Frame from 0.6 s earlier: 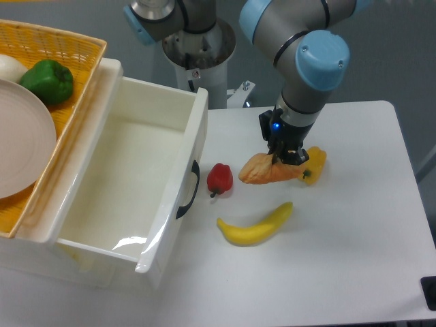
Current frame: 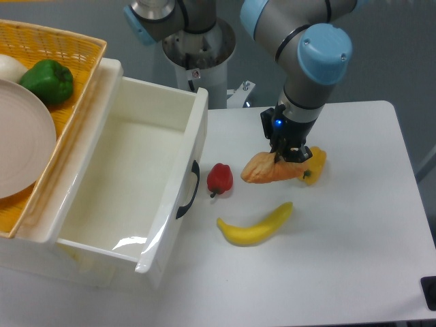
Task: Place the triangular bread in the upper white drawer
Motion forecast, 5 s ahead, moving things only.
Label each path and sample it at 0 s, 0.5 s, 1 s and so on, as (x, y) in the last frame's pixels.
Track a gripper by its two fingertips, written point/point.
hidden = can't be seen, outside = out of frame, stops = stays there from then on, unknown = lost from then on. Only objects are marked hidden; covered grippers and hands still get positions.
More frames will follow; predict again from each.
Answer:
triangular bread: (270, 169) (271, 170) (272, 172) (267, 170) (250, 158) (228, 145) (190, 141) (167, 143) (152, 150) (136, 156) (133, 164)
gripper: (274, 160)/(274, 160) (276, 159)/(276, 159) (276, 162)/(276, 162) (270, 160)/(270, 160) (248, 149)/(248, 149) (231, 133)/(231, 133) (189, 129)/(189, 129) (163, 133)/(163, 133) (145, 141)/(145, 141) (134, 148)/(133, 147) (136, 156)/(129, 150)

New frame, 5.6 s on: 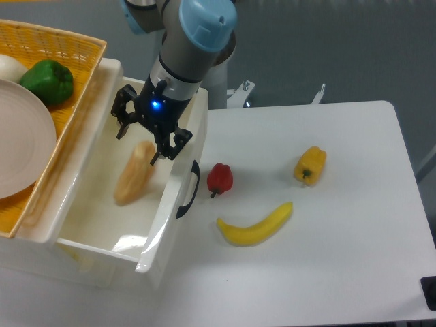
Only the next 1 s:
triangular bread: (135, 174) (151, 190) (151, 185)
gripper: (151, 166)/(120, 142) (155, 166)/(124, 142) (208, 163)/(167, 141)

